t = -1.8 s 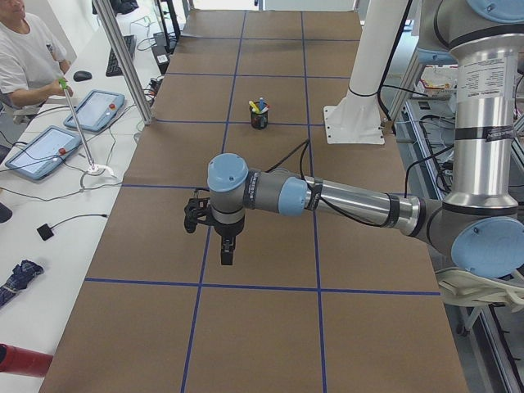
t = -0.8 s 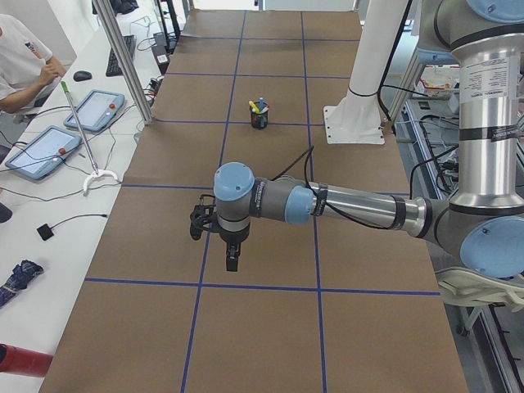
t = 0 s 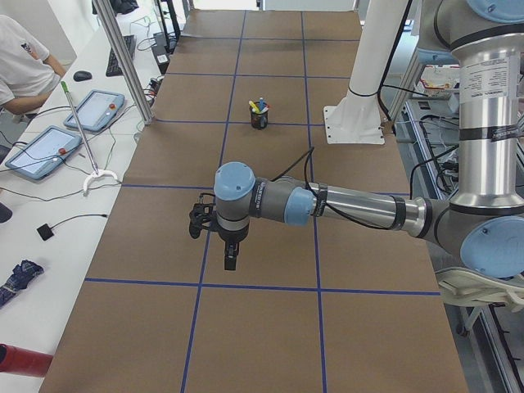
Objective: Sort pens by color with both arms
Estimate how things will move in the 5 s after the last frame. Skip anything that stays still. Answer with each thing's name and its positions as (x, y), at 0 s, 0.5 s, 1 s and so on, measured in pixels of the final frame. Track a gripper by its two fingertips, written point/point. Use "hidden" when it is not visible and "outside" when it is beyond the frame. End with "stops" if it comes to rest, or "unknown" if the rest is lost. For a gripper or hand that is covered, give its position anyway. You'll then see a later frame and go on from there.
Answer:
robot's right gripper: (259, 8)/(259, 3) (259, 16)/(257, 13) (257, 31)/(256, 28) (251, 52)/(252, 49) (259, 76)/(262, 72) (265, 93)/(268, 89) (264, 98)/(267, 94) (264, 100)/(266, 97) (263, 100)/(265, 98) (261, 102)/(262, 100) (260, 103)/(261, 101)

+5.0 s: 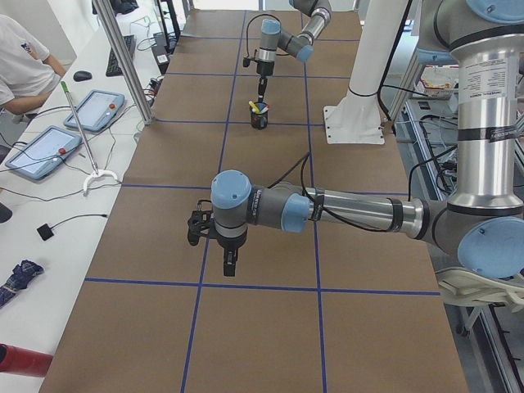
blue pen: (260, 112) (258, 105) (242, 85) (226, 70) (211, 74) (197, 77) (192, 83) (197, 90) (199, 94) (200, 97) (202, 100)
robot's left gripper: (231, 271)/(234, 243) (231, 271)/(234, 243) (229, 269)/(232, 241) (222, 253)/(230, 227) (218, 200)/(219, 177) (231, 149)/(225, 129) (244, 129)/(235, 112) (250, 119)/(242, 103) (254, 118)/(246, 103) (254, 119)/(247, 106) (254, 116)/(251, 112)
robot's right gripper: (260, 103)/(261, 102) (258, 99)/(258, 98) (244, 72)/(245, 72) (225, 56)/(225, 56) (206, 58)/(207, 57) (193, 68)/(193, 66) (198, 81)/(199, 79) (202, 87)/(202, 85) (204, 89)/(205, 83) (208, 84)/(210, 74) (211, 71)/(211, 62)

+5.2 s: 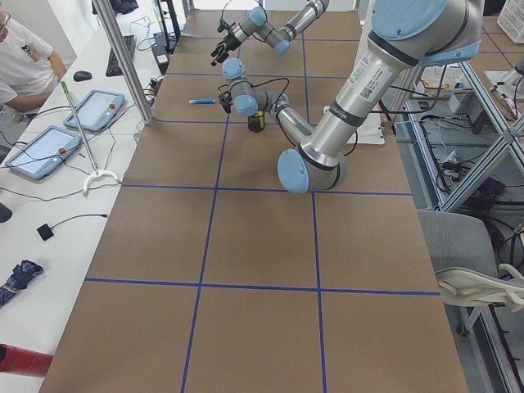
red-capped white marker: hidden hidden hidden hidden (192, 93) (195, 97) (200, 102) (203, 106) (205, 107) (207, 109) hidden
robot's left gripper: (253, 116)/(252, 112) (250, 104)/(249, 101) (229, 87)/(228, 83) (207, 88)/(206, 84) (199, 91)/(198, 87) (199, 98)/(198, 95) (205, 104)/(204, 101) (210, 104)/(209, 101) (212, 99)/(210, 85) (203, 101)/(200, 84) (198, 126)/(197, 107)
robot's right gripper: (212, 65)/(212, 57) (215, 55)/(214, 47) (222, 43)/(221, 36) (234, 35)/(234, 30) (240, 31)/(241, 29) (239, 30)/(242, 30) (240, 36)/(244, 36) (240, 38)/(245, 37) (240, 39)/(244, 38) (239, 49)/(244, 48) (244, 74)/(248, 70)

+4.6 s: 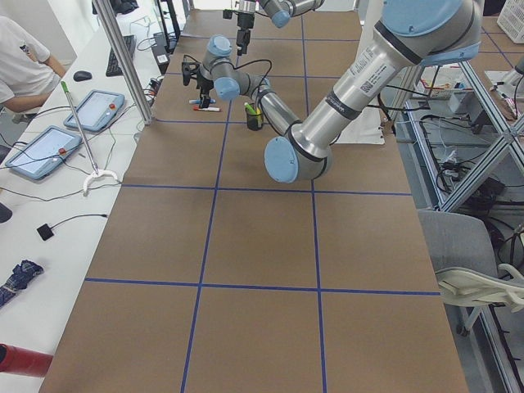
green pen: (254, 114) (254, 114) (254, 114) (254, 114) (254, 114) (254, 114) (254, 114) (254, 114) (251, 110) (243, 99) (235, 89)
robot's left gripper: (201, 107)/(199, 89) (198, 133)/(198, 113) (200, 146)/(200, 125) stops
robot's right gripper: (240, 55)/(244, 54) (245, 80)/(249, 76) (248, 99)/(251, 92) (248, 109)/(248, 102) (248, 106)/(246, 99) (247, 107)/(246, 100) (245, 109)/(244, 103) (245, 110)/(245, 106) (245, 108)/(245, 106) (239, 96)/(239, 94) (223, 75)/(223, 73)

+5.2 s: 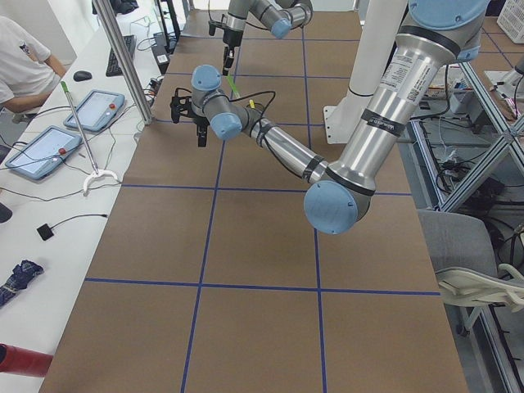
green pen: (232, 85) (207, 89) (184, 93) (190, 102) (195, 111) (199, 116) (202, 119) stops
robot's left gripper: (201, 145)/(201, 124) (203, 143)/(203, 122) (207, 144)/(206, 123) (207, 146)/(207, 125) (208, 146)/(207, 125) (208, 146)/(207, 124) (208, 145)/(207, 124) (211, 140)/(208, 119) (220, 124)/(215, 106) (241, 108)/(235, 94) (246, 100)/(239, 92)
robot's right gripper: (214, 69)/(214, 67) (190, 70)/(190, 68) (182, 81)/(183, 79) (188, 95)/(188, 92) (191, 99)/(192, 96) (193, 99)/(193, 97) (205, 101)/(205, 90) (217, 95)/(214, 84) (222, 80)/(220, 72) (226, 67)/(224, 61) (228, 57)/(227, 52)

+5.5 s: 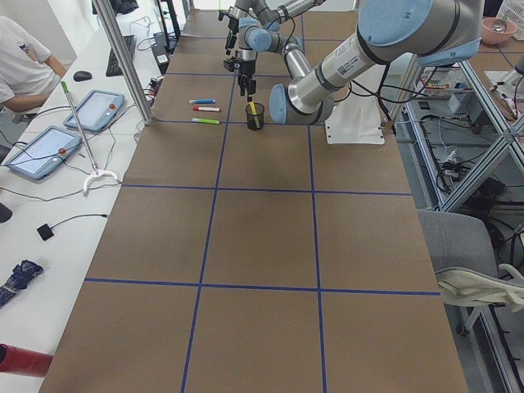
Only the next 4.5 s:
yellow pen: (255, 115) (255, 115) (255, 115) (255, 115) (255, 114) (255, 110) (255, 106) (245, 105) (224, 107) (204, 108)
robot's left gripper: (250, 102)/(243, 96) (251, 104)/(247, 101) (250, 105)/(248, 104) (250, 106)/(248, 104) (253, 106)/(249, 103) (254, 105)/(252, 103) (255, 103)/(253, 101) (252, 90)/(251, 88) (238, 85)/(237, 83) (209, 100)/(209, 97)

